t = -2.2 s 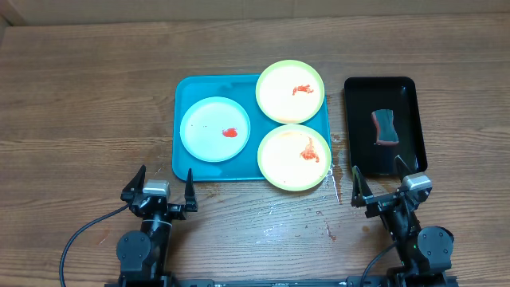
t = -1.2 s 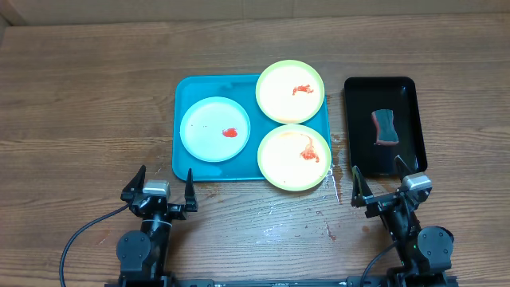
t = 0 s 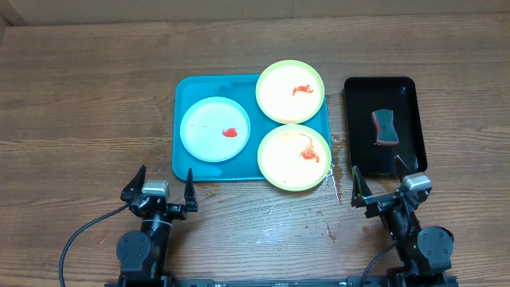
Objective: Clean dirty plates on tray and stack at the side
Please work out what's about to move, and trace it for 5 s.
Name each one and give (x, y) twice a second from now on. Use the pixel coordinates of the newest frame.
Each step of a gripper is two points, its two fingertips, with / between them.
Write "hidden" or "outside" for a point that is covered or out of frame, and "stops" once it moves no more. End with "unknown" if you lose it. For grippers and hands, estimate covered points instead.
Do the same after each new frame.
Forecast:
green and pink sponge: (385, 128) (385, 128) (385, 128) (385, 128) (385, 128) (385, 128) (385, 128) (386, 128) (385, 131) (376, 115) (330, 103)
robot's left gripper: (146, 167)/(188, 169) (161, 169)/(201, 176) (156, 145)/(198, 151) (145, 119)/(190, 121) (156, 128)/(194, 122) (155, 133)/(190, 123) (154, 131)/(190, 121) (153, 131)/(190, 120) (153, 128)/(190, 117) (152, 128)/(187, 118) (134, 131)/(163, 117)
robot's right gripper: (353, 168)/(394, 158) (355, 169)/(397, 159) (359, 136)/(403, 132) (386, 96)/(430, 107) (382, 99)/(416, 107) (383, 123)/(403, 125) (384, 127)/(394, 127) (383, 128)/(389, 129) (386, 133)/(386, 133) (380, 106)/(380, 106) (329, 99)/(329, 99)

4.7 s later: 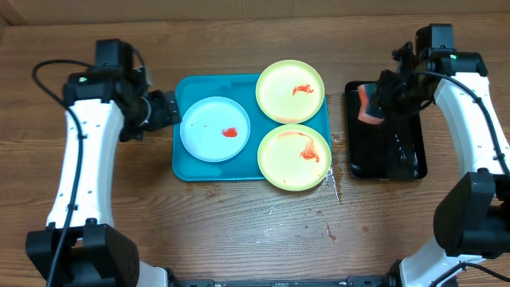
light blue plate: (215, 129) (215, 129) (215, 129) (215, 129) (219, 130) (229, 132) (234, 135) (232, 138) (230, 141) stops
yellow-green plate: (294, 158) (294, 158) (294, 158) (294, 158) (295, 158) (299, 159) (301, 160) (303, 162) (306, 163) stops
green and pink sponge: (371, 104) (304, 102) (277, 109) (277, 110) (274, 110) (267, 108) (258, 113) (246, 125) (234, 137) (229, 142) (236, 137)
robot's left gripper: (143, 129)/(177, 116) (150, 135)/(170, 124) (178, 131)/(189, 125) (174, 125)/(185, 122) (182, 133)/(188, 131) (191, 137)/(191, 137) (210, 145)/(210, 145) (210, 145)/(210, 145) (200, 151)/(200, 151) (201, 152)/(201, 152) (205, 151)/(206, 151)
robot's right gripper: (369, 102)/(369, 102) (302, 101)/(302, 101) (279, 108)/(279, 108) (279, 109)/(279, 109) (279, 109)/(279, 109) (277, 107)/(277, 107) (259, 116)/(259, 116) (257, 135)/(257, 135) (243, 138)/(243, 138) (219, 154)/(219, 154) (258, 131)/(258, 131)

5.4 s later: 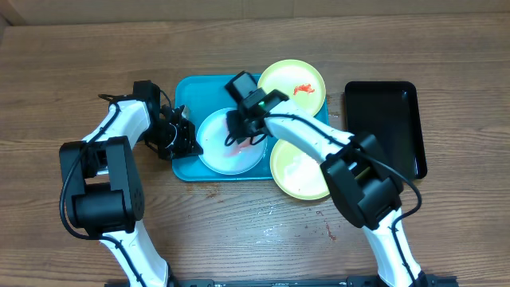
light blue plate: (232, 141) (234, 142) (237, 144) (237, 144) (236, 144) (236, 144) (234, 143) (219, 148) (212, 154) (217, 147) (225, 137)
green and pink sponge: (241, 133) (236, 143) (231, 153) (228, 154) (226, 148) (224, 143) (253, 131) (243, 141) (219, 154) (210, 153) (230, 135)
robot's left gripper: (202, 152)/(202, 152) (201, 153)/(201, 153) (202, 153)/(202, 153) (205, 151)/(205, 151) (203, 152)/(203, 152) (204, 152)/(204, 152) (200, 151)/(200, 151) (186, 149)/(187, 149) (181, 149)/(181, 149) (188, 149)/(188, 149) (193, 148)/(193, 148)
robot's right gripper: (236, 132)/(236, 132) (213, 145)/(214, 145) (221, 162)/(221, 162) (247, 134)/(247, 134) (222, 138)/(222, 138) (231, 140)/(231, 140) (259, 128)/(259, 128) (247, 144)/(247, 144) (214, 169)/(215, 169) (200, 164)/(200, 164) (234, 130)/(234, 130)

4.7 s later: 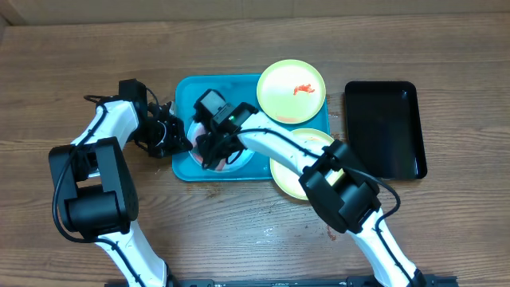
light blue plate: (222, 140) (227, 135) (226, 138) (225, 141) (224, 143) hidden hidden hidden hidden (183, 91) (190, 92)
green and pink sponge: (210, 149) (243, 125) (241, 132) (230, 143) (218, 153) (230, 142) (257, 116) (283, 91) (295, 83) (301, 84) (317, 79)
robot's left gripper: (192, 148)/(192, 148) (195, 147)/(195, 147) (195, 148)/(195, 148) (192, 149)/(192, 149) (192, 149)/(192, 149) (189, 148)/(189, 147) (162, 124)/(162, 124) (168, 118)/(168, 118) (160, 102)/(160, 102) (157, 97)/(157, 98) (171, 104)/(171, 104)
robot's right gripper: (210, 156)/(210, 156) (253, 119)/(253, 119) (244, 132)/(244, 132) (228, 144)/(228, 144) (205, 166)/(205, 166) (232, 137)/(232, 137) (280, 71)/(280, 71) (292, 78)/(292, 78) (296, 80)/(296, 80) (299, 83)/(299, 83) (326, 74)/(326, 74)

